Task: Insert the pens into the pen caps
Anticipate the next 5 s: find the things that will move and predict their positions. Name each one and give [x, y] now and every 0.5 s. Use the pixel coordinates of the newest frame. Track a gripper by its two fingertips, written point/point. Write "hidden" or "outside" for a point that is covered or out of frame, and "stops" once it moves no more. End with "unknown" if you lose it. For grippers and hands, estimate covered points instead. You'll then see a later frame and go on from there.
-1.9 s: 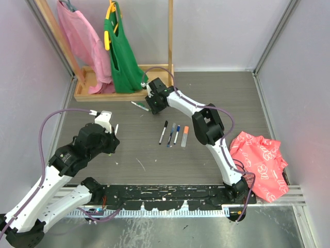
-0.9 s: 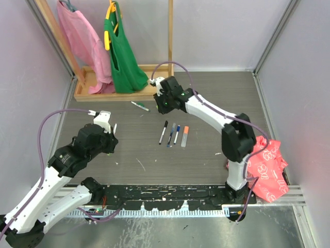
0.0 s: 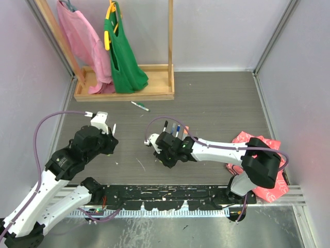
white pen with lime-green end: [112, 139] [113, 128] [113, 118] [113, 114] [112, 114] [110, 113] [108, 113] [110, 117] [112, 125] [113, 130] [115, 132]
robot's left gripper: [115, 140]/[117, 141] [116, 126]/[118, 126] [119, 118]/[120, 118] [120, 114]/[121, 114] [120, 114]/[121, 113] [117, 113]/[118, 112] [116, 112]/[117, 112] [117, 115]/[118, 114] [118, 125]/[120, 125] [118, 130]/[120, 129] [121, 134]/[122, 133]
robot's right gripper: [165, 163]/[167, 161] [167, 169]/[169, 166] [166, 170]/[171, 164] [170, 168]/[176, 162] [173, 162]/[180, 156] [171, 158]/[178, 153] [177, 162]/[185, 157] [174, 166]/[182, 161] [168, 161]/[177, 156] [169, 156]/[178, 151] [162, 156]/[171, 154]

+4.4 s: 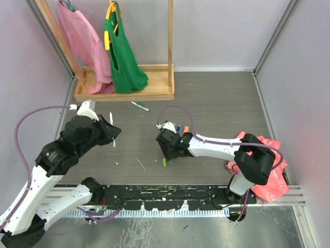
white pen with lime-green end: [112, 130] [115, 132] [117, 134] [117, 134] [120, 135] [125, 135] [130, 133] [138, 139] [155, 145] [161, 145] [162, 145]
lime-green pen cap: [164, 162] [164, 162] [164, 163] [165, 163] [165, 161] hidden [169, 125] [170, 123] [174, 118] [177, 115] [174, 117]
robot's left gripper: [118, 130]/[120, 130] [121, 134]/[123, 133] [122, 135]/[123, 135] [122, 135]/[124, 135] [123, 136]/[125, 135] [129, 136]/[130, 135] [139, 136]/[140, 136] [142, 138]/[144, 139] [160, 144]/[161, 145] [167, 142]/[169, 143] [168, 142]/[169, 143]
robot's right gripper: [169, 156]/[178, 151] [162, 156]/[171, 154] [160, 162]/[167, 160] [162, 162]/[167, 160] [164, 161]/[166, 160] [165, 148]/[167, 147] [167, 130]/[169, 129] [169, 121]/[171, 120] [175, 115]/[176, 115] [180, 111]/[180, 110] [174, 115]/[174, 114]

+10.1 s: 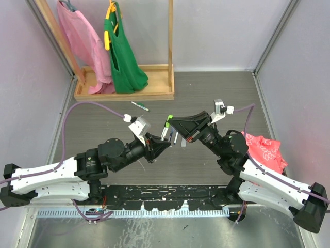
white pen with lime-green end: [161, 143] [161, 144] [161, 144] [161, 144] [163, 146] [167, 150] [167, 150] [167, 150] [165, 152] [163, 157] [157, 162]
lime-green pen cap: [169, 121] [168, 123] [167, 125] [167, 126] [169, 128] [173, 135] [173, 135] [172, 136] [170, 138] [170, 144] [164, 151]
robot's left gripper: [168, 140]/[169, 142] [167, 140]/[169, 142] [167, 141]/[169, 142] [168, 139]/[169, 140] [170, 143]/[172, 144] [174, 147]/[175, 148] [174, 146]/[175, 148] [173, 145]/[175, 147] [172, 147]/[174, 149] [171, 152]/[172, 153] [165, 157]/[166, 159]
robot's right gripper: [169, 118]/[170, 118] [168, 121]/[169, 120] [168, 126]/[168, 125] [171, 134]/[172, 130] [176, 125]/[179, 119] [170, 124]/[173, 118] [170, 125]/[171, 122] [169, 125]/[170, 124] [164, 130]/[165, 128] [165, 137]/[166, 136] [159, 145]/[160, 144]

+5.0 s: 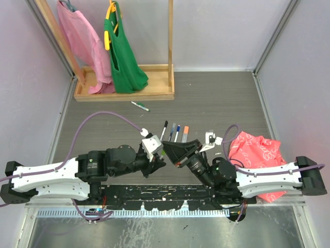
white pen with lime-green end: [157, 163] [156, 164] [166, 155] [164, 146] [161, 137] [156, 134] [157, 132] [158, 131] stops
lime-green pen cap: [163, 151] [163, 153] [172, 143] [168, 132] [163, 122] hidden hidden hidden hidden hidden [161, 121]
robot's left gripper: [164, 158]/[165, 160] [163, 161]/[164, 162] [175, 151]/[176, 153] [176, 138]/[177, 140] [168, 136]/[170, 138] [152, 135]/[153, 136] [149, 134]/[150, 134] [158, 129]/[160, 130] [158, 131]/[159, 131] [155, 130]/[157, 131] [154, 130]/[158, 131]
robot's right gripper: [159, 146]/[160, 145] [159, 148]/[160, 147] [167, 135]/[169, 133] [172, 135]/[180, 128] [183, 135]/[195, 127] [177, 133]/[194, 127] [185, 133]/[202, 131] [188, 143]/[204, 143] [191, 148]/[207, 149] [191, 150]/[206, 151] [190, 150]/[205, 151]

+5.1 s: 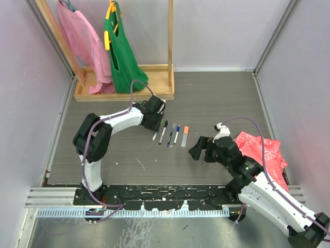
white pen with dark green end: [140, 106] hidden [140, 106] [140, 106] [140, 106] [139, 107] [137, 108] [135, 109] [126, 114] [128, 118] [160, 144]
robot's left gripper: [153, 129]/[157, 130] [146, 112]/[151, 112] [136, 108]/[142, 107] [137, 106]/[145, 103] [139, 106]/[146, 104] [139, 108]/[144, 106] [134, 114]/[138, 113] [134, 114]/[135, 114] [124, 120]/[125, 119] [127, 125]/[128, 124] [157, 150]/[158, 151]
robot's right gripper: [190, 151]/[205, 152] [190, 151]/[205, 152] [190, 151]/[205, 153] [190, 152]/[205, 153] [190, 152]/[205, 154] [190, 153]/[205, 154] [190, 154]/[205, 155] [190, 154]/[204, 155] [190, 154]/[205, 155] [193, 146]/[208, 148] [182, 138]/[193, 139]

